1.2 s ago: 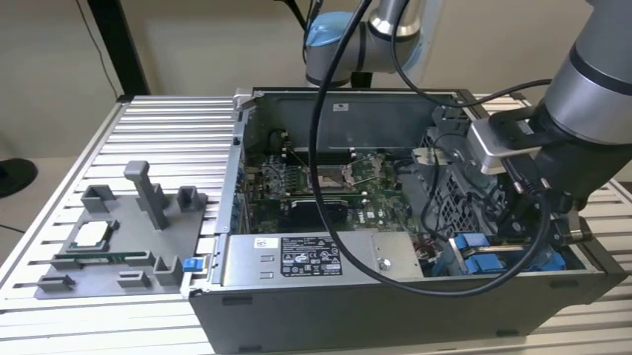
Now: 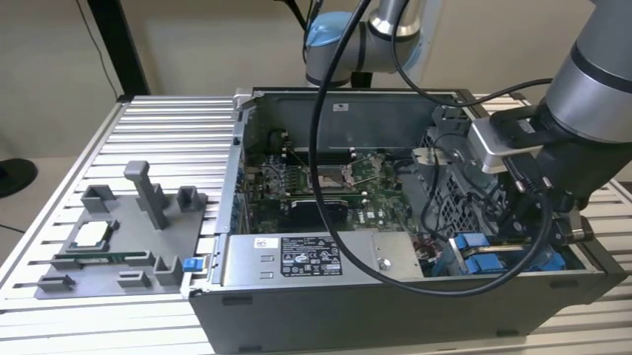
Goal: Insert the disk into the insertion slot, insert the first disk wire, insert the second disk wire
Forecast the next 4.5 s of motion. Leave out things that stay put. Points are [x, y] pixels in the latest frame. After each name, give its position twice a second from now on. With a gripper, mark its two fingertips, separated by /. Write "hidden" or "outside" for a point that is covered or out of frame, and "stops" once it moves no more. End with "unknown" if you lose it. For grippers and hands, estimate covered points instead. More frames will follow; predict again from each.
black disk cable: [490, 213] [490, 213] [490, 214] [490, 214] [491, 212] [492, 211] [493, 209] [494, 207] [497, 205] [499, 202]
gripper: [509, 226]/[509, 226] [509, 227]/[509, 227] [511, 228]/[511, 228] [510, 228]/[510, 228] [509, 231]/[509, 231] [508, 232]/[508, 232] [495, 197]/[530, 260] [502, 185]/[540, 249] [509, 174]/[550, 238] [512, 170]/[553, 235]

